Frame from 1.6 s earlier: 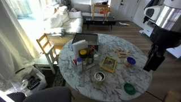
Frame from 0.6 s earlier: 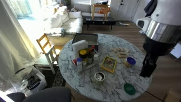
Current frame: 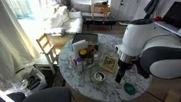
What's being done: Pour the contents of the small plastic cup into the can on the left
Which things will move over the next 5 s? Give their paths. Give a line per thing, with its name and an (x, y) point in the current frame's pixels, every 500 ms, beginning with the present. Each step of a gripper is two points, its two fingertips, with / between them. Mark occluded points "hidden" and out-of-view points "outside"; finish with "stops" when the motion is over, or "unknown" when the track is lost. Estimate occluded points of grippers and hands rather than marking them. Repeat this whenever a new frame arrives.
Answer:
gripper: (122, 72)/(118, 82) (121, 72)/(116, 81) (119, 73)/(113, 79) (115, 75)/(111, 79) (115, 78)/(112, 80) (115, 76)/(112, 79) (116, 78)/(113, 80) (116, 80)/(114, 82) (113, 80)/(112, 81) stops

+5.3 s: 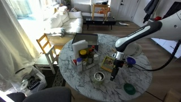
small translucent plastic cup: (108, 80) (108, 80) (108, 80) (108, 80) (108, 80) (108, 80) (107, 79) (107, 79) (107, 78) (107, 76) (108, 74)
gripper: (113, 79)/(111, 81) (112, 83)/(112, 84) (112, 82)/(112, 82) (112, 81)/(111, 82) (111, 83)/(108, 82) (108, 83)/(107, 83) (108, 82)/(108, 82) (110, 83)/(106, 81) (108, 83)/(104, 80) (105, 81)/(104, 80) (107, 79)/(107, 79)

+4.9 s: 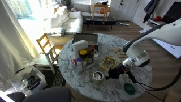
small translucent plastic cup: (107, 75) (109, 72) (108, 75) (107, 75) (104, 75) (102, 73) (101, 72) (100, 73) (104, 71) (108, 68) (112, 75)
gripper: (106, 79)/(106, 79) (110, 80)/(110, 80) (112, 84)/(112, 84) (111, 84)/(111, 84) (109, 83)/(109, 83) (109, 79)/(109, 80) (109, 77)/(109, 78) (109, 75)/(109, 76) (110, 74)/(110, 74) (114, 75)/(114, 75) (117, 81)/(117, 82)

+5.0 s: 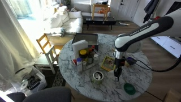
small translucent plastic cup: (112, 75) (111, 78) (111, 80) (108, 76) (106, 77) (109, 78) (107, 79) (106, 83) stops
gripper: (117, 81)/(117, 82) (117, 86)/(117, 86) (115, 88)/(115, 88) (111, 83)/(111, 83) (109, 84)/(109, 84) (112, 84)/(112, 84) (112, 85)/(111, 85) (112, 85)/(110, 83) (112, 82)/(107, 77) (109, 71)/(102, 69) (112, 67)/(104, 67)

